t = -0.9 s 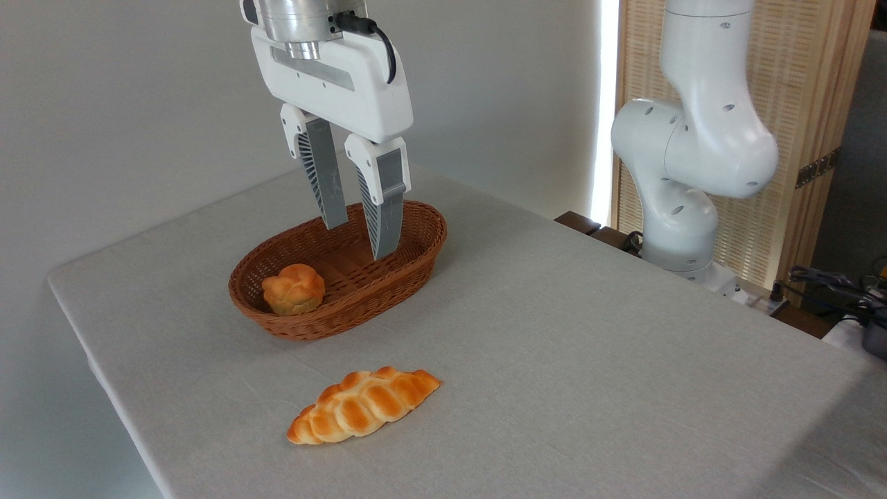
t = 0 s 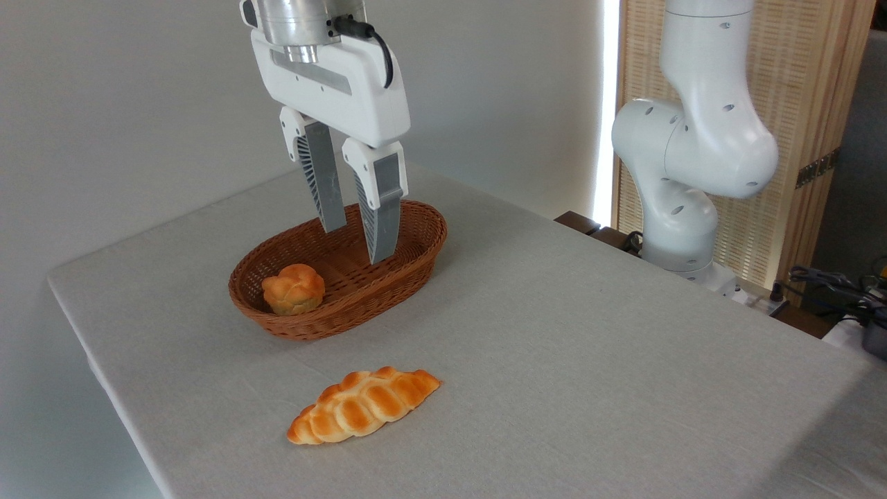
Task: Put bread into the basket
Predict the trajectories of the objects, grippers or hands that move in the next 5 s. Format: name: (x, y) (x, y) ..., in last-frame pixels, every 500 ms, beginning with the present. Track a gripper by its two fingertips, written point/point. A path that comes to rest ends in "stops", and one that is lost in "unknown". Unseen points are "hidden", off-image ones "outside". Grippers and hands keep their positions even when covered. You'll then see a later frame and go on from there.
long golden croissant: (363, 405) (363, 405) (363, 405) (363, 405) (363, 405) (363, 405) (362, 404) (365, 366) (368, 319) (376, 266) (390, 208)
robot gripper: (334, 229)/(381, 261) (340, 287)/(385, 322) (347, 345)/(388, 384) (352, 382)/(390, 417) (340, 375)/(378, 417) (333, 374)/(374, 416) (343, 387)/(379, 426) (347, 351)/(379, 386) (350, 303)/(379, 332) (359, 253)/(382, 274) (382, 208)/(392, 218)

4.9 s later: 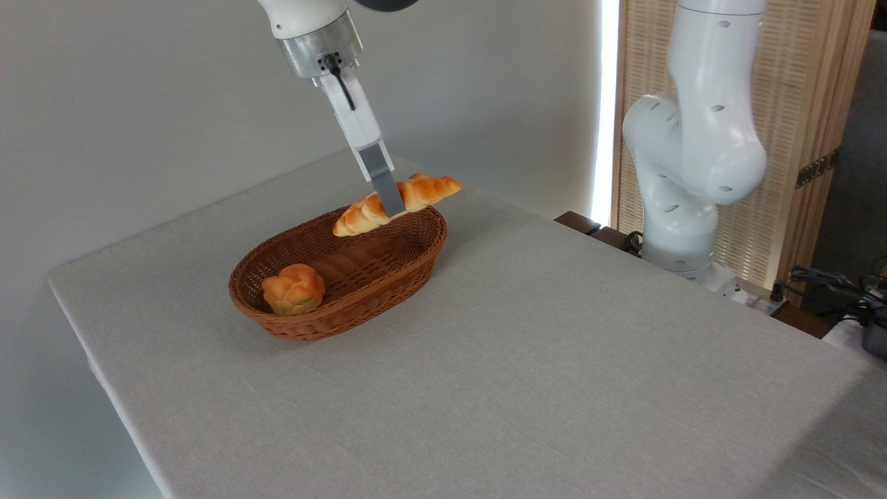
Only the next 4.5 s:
long golden croissant: (395, 204) (371, 225) (373, 245) (374, 265) stops
robot gripper: (387, 204)/(396, 213) (364, 225)/(373, 234) (355, 222)/(372, 242) (346, 220)/(371, 249) (327, 200)/(355, 231) (329, 203)/(374, 239) (338, 208)/(380, 238) (346, 213)/(387, 243) (350, 217)/(394, 247) (342, 213)/(391, 244)

